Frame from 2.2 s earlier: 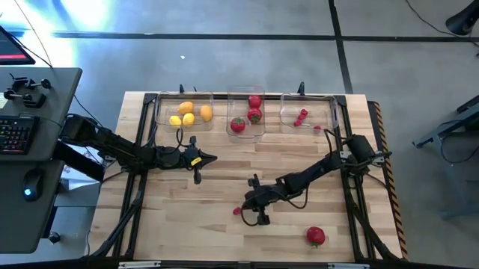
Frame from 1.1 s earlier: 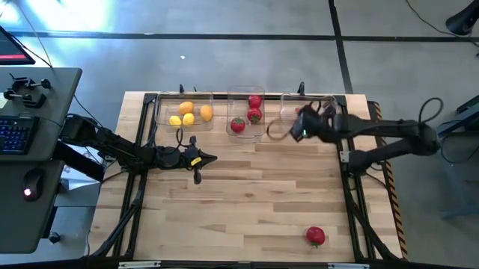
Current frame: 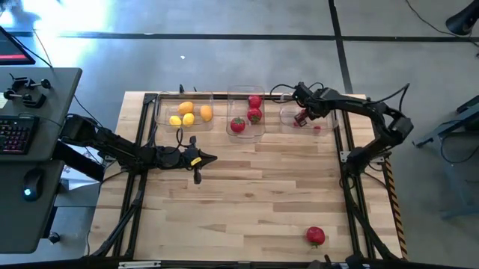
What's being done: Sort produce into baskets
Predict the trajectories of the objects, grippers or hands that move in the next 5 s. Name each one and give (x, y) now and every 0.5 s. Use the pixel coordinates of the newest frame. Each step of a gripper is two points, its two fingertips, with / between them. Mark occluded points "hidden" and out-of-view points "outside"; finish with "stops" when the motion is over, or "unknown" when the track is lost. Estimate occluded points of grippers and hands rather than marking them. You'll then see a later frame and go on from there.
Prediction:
red tomato: (316, 236) (316, 236) (316, 236) (316, 236) (316, 236) hidden hidden (311, 221) hidden hidden hidden
robot's right gripper: (313, 113)/(313, 113) (317, 116)/(321, 113) (308, 141)/(313, 135) (312, 204)/(314, 196) (325, 234)/(325, 234) (320, 248)/(320, 248) (302, 232)/(302, 232) (298, 220)/(298, 218) (299, 221)/(305, 210) (313, 222)/(316, 208) (305, 220)/(308, 206)

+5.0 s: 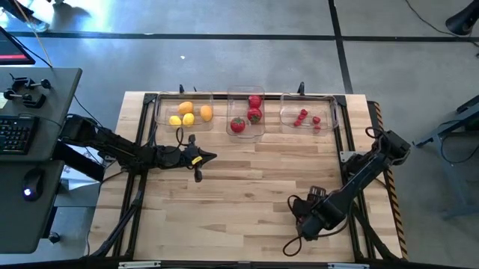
robot's right gripper: (305, 220)/(308, 206) (298, 219)/(301, 206) (298, 215)/(300, 208) (282, 189)/(284, 182) (253, 134)/(256, 128) (254, 122)/(256, 116) (254, 126)/(256, 120) stops

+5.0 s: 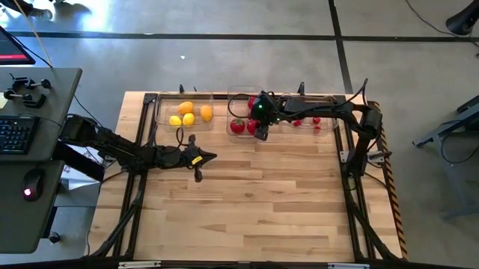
robot's left gripper: (217, 156)/(217, 156) (217, 156)/(217, 156) (217, 155)/(217, 155) (217, 155)/(217, 155) (218, 154)/(218, 154) (212, 151)/(212, 151) (209, 150)/(209, 150) (206, 150)/(206, 150) (200, 145)/(200, 145) (187, 136)/(187, 136) (180, 123)/(180, 124)
robot's right gripper: (254, 126)/(256, 120) (246, 122)/(246, 121) (241, 124)/(241, 124) (239, 117)/(239, 117) (252, 124)/(252, 124) (272, 133)/(272, 133) (286, 138)/(286, 138) (293, 144)/(293, 144) (299, 142)/(299, 142) (302, 138)/(302, 138) (305, 130)/(305, 130)

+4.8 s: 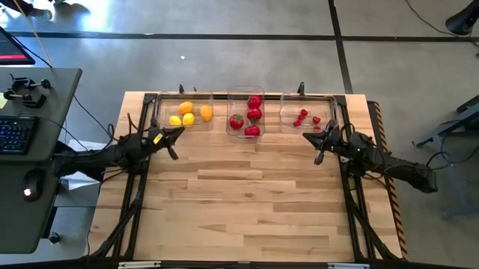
robot's right gripper: (303, 134)/(303, 134) (309, 124)/(309, 124) stops

